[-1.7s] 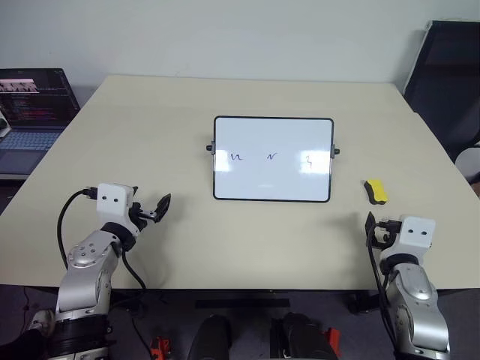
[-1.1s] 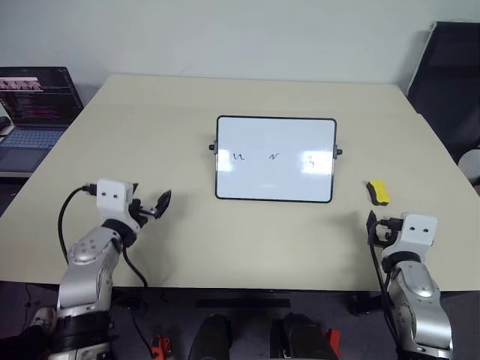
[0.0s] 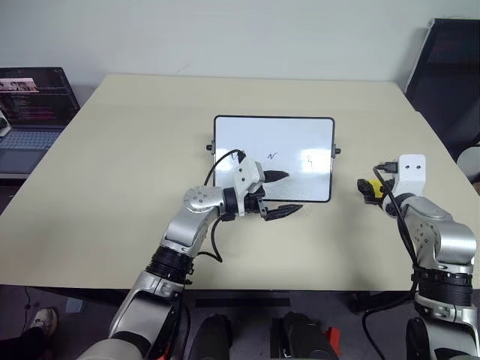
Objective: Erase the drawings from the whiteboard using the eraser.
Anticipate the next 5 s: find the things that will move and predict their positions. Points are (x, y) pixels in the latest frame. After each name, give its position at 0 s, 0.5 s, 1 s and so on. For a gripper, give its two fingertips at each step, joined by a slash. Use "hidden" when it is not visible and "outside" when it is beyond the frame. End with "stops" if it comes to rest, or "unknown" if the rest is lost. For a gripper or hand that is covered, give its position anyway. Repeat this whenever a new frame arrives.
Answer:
yellow and black eraser: (377, 192) (377, 192) (377, 192) (377, 192) (378, 191) (366, 177) (345, 157) (325, 137) (318, 149) (319, 164) (324, 179)
left gripper: (289, 175)/(303, 205) (293, 181)/(305, 213) (295, 181)/(306, 214) (295, 182)/(306, 214) (295, 180)/(306, 213) (289, 175)/(302, 205) (278, 167)/(295, 194) (268, 159)/(289, 182) stops
right gripper: (359, 181)/(395, 182) (360, 181)/(395, 183) (364, 181)/(398, 183) (363, 181)/(396, 183) (368, 189)/(389, 187) (358, 179)/(374, 175) (337, 159)/(353, 155) (317, 139)/(333, 134) (310, 152)/(326, 146) (311, 166)/(327, 161) (317, 182)/(331, 175)

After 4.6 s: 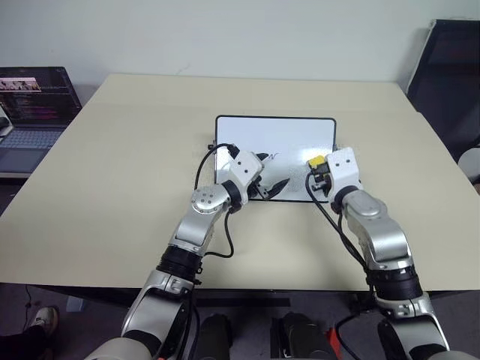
yellow and black eraser: (319, 166) (325, 181) (327, 188) (319, 183) (295, 163) (271, 147) (267, 151) (291, 172) (285, 166) (272, 153) (285, 164)
left gripper: (269, 155)/(290, 178) (268, 157)/(289, 180) (266, 160)/(288, 184) (259, 172)/(280, 194) (244, 175)/(267, 195) (240, 169)/(265, 185) (238, 164)/(263, 182) (238, 162)/(263, 179) (240, 160)/(265, 178) stops
right gripper: (311, 169)/(327, 164) (317, 183)/(332, 177) (320, 190)/(333, 183) (312, 185)/(324, 176) (287, 166)/(299, 156) (265, 151)/(276, 142) (262, 155)/(274, 146) (286, 175)/(298, 167) (280, 169)/(292, 161) (266, 156)/(278, 148) (279, 168)/(291, 160)

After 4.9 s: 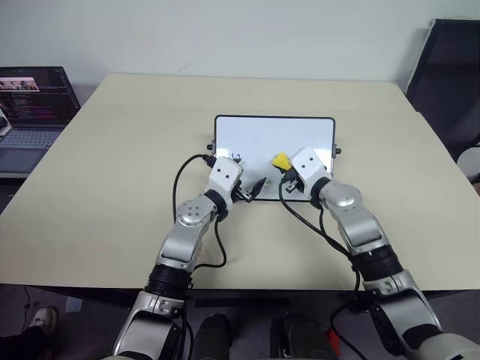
yellow and black eraser: (284, 164) (288, 167) (291, 171) (267, 155) (240, 139) (242, 151) (245, 160) (247, 160) (246, 160) (252, 164) (268, 167)
left gripper: (241, 159)/(266, 177) (241, 159)/(267, 177) (241, 160)/(267, 178) (224, 163)/(250, 179) (210, 166)/(236, 179) stops
right gripper: (278, 167)/(290, 159) (281, 171)/(293, 162) (284, 174)/(295, 164) (261, 159)/(272, 149) (235, 144)/(245, 134) (236, 157)/(248, 147) (241, 166)/(251, 156) (243, 165)/(253, 155) (241, 165)/(252, 155) (247, 169)/(258, 159) (262, 171)/(275, 163)

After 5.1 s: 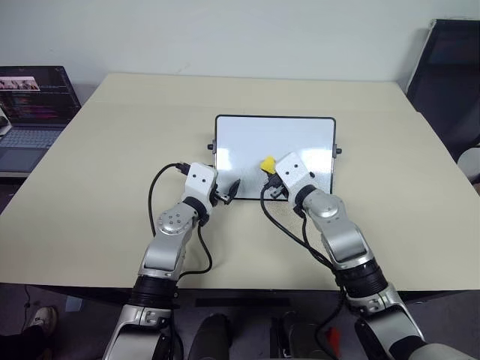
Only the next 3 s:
yellow and black eraser: (271, 168) (305, 155) (355, 175) (371, 192) (370, 199) (367, 202) (367, 204)
left gripper: (213, 166)/(240, 179) (247, 164)/(271, 183) (285, 183)/(300, 212) (301, 196)/(311, 229) (281, 187)/(292, 218) (285, 191)/(295, 222) (283, 192)/(294, 223)
right gripper: (265, 172)/(278, 164) (299, 157)/(313, 151) (346, 176)/(363, 173) (362, 192)/(380, 190) (361, 199)/(379, 196) (359, 202)/(377, 200) (351, 202)/(384, 200)

